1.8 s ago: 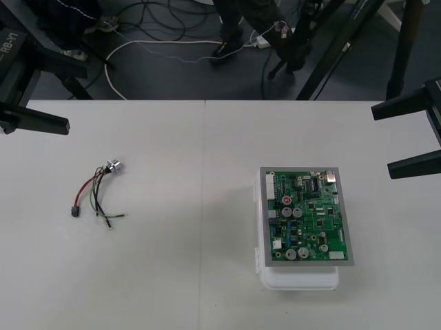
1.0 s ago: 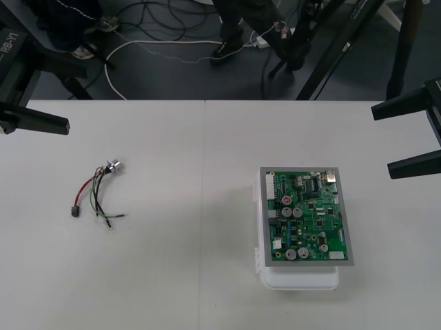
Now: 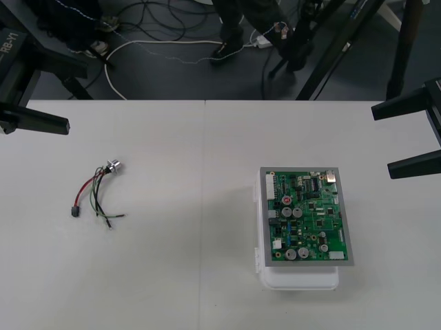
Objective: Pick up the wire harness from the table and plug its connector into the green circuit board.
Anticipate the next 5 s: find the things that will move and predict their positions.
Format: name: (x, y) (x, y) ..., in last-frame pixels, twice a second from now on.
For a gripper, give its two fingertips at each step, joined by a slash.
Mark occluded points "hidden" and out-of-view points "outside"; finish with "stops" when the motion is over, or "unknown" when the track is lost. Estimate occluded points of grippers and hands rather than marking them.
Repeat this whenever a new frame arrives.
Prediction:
left gripper: (86, 72)/(68, 126) (86, 72)/(68, 126) (86, 72)/(68, 126) (86, 72)/(68, 126) (86, 72)/(68, 126) (86, 72)/(68, 126) (92, 82)/(74, 134) (82, 78)/(68, 133) (84, 90)/(65, 142) (102, 118)/(67, 152) (111, 129)/(74, 146)
right gripper: (373, 113)/(389, 171) (373, 113)/(389, 171) (373, 113)/(389, 171) (373, 113)/(389, 171) (373, 113)/(389, 171) (373, 113)/(389, 171) (376, 125)/(393, 179) (406, 98)/(423, 156) (424, 81)/(440, 143) outside outside

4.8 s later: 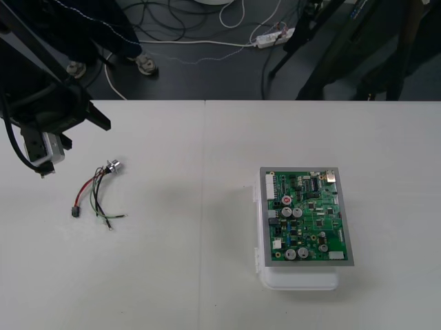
left gripper: (109, 126)/(70, 146) (115, 134)/(80, 146) (121, 141)/(89, 147) (127, 148)/(99, 147) (126, 154)/(101, 151) (125, 159)/(103, 155) (126, 165)/(106, 159) (127, 169)/(108, 162) (126, 170)/(109, 162) (126, 170)/(110, 163) (127, 167)/(113, 160)

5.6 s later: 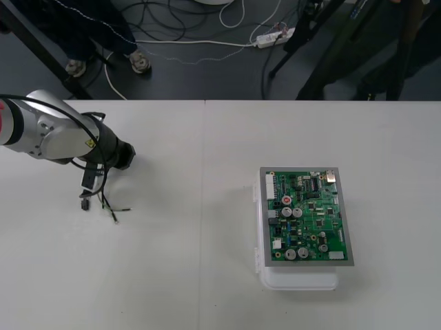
wire harness: (106, 185) (115, 160) (117, 151) (123, 123) (124, 66) (123, 22) hidden hidden (205, 8) (222, 38) (239, 78)
left gripper: (128, 162)/(117, 157) (132, 134)/(119, 132) (126, 114)/(113, 121) (121, 76)/(109, 90) (112, 30)/(101, 45) (103, 0)/(93, 12) outside outside (176, 0)/(171, 27) (195, 31)/(189, 59) (216, 70)/(209, 98)

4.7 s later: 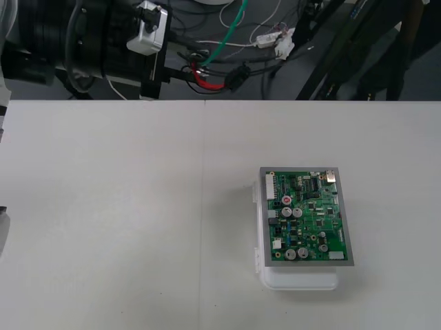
wire harness: (233, 58) (244, 92) (256, 123) (273, 144) (292, 154) (310, 164) (321, 171) stops
left gripper: (208, 52)/(201, 80) (221, 82)/(214, 110) (234, 111)/(226, 138) (247, 137)/(238, 163) (261, 161)/(252, 189) (275, 185)/(266, 214) (284, 205)/(276, 234) (285, 212)/(277, 242) stops
right gripper: outside outside outside (407, 134)/(434, 216) (409, 114)/(437, 206) (411, 94)/(439, 195) (397, 78)/(440, 185) (366, 73)/(431, 179) (344, 75)/(411, 178) (341, 88)/(396, 170) (344, 104)/(381, 160)

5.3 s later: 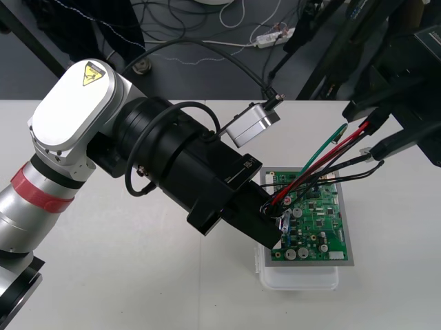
wire harness: (322, 170) (324, 170) (320, 166) (311, 167) (340, 190) (320, 162) (302, 164) (284, 158) (274, 151) (268, 148) (267, 148)
left gripper: (286, 213)/(278, 243) (286, 213)/(278, 243) (278, 196)/(267, 246) (256, 167)/(237, 215) (216, 150)/(194, 197) (191, 128)/(179, 180) (187, 91)/(181, 144) (225, 82)/(220, 140) (263, 77)/(265, 133) (287, 76)/(292, 132) (284, 82)/(288, 135)
right gripper: (346, 113)/(373, 154) (350, 120)/(365, 142) (351, 116)/(365, 137) (350, 133)/(364, 153) (347, 149)/(358, 167) (336, 122)/(341, 140) (324, 126)/(327, 143) (305, 119)/(306, 136) (297, 109)/(296, 125) (291, 106)/(289, 121) (289, 106)/(288, 122)

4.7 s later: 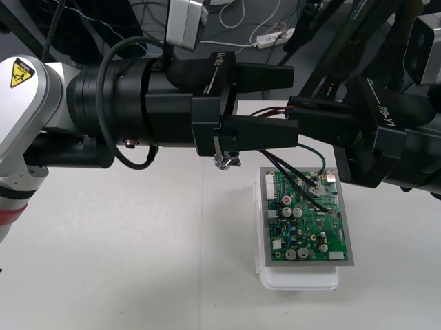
wire harness: (267, 148) (267, 148) (267, 148) (267, 148) (267, 147) (267, 151) (267, 155) (269, 155) (269, 154) (268, 151) (235, 148)
left gripper: (294, 76)/(298, 133) (278, 86)/(281, 136) (279, 91)/(280, 129) (280, 94)/(281, 123) (282, 94)/(283, 119) (284, 97)/(284, 117) (286, 101)/(285, 115) (287, 103)/(285, 113) (287, 101)/(285, 110) (283, 101)/(282, 110) (236, 109)/(237, 118)
right gripper: (289, 107)/(287, 122) (289, 106)/(288, 122) (289, 106)/(288, 122) (289, 106)/(288, 122) (289, 106)/(288, 122) (289, 107)/(287, 122) (289, 108)/(286, 123) (288, 108)/(286, 128) (287, 105)/(286, 152) (288, 114)/(295, 179) (322, 136)/(343, 206)

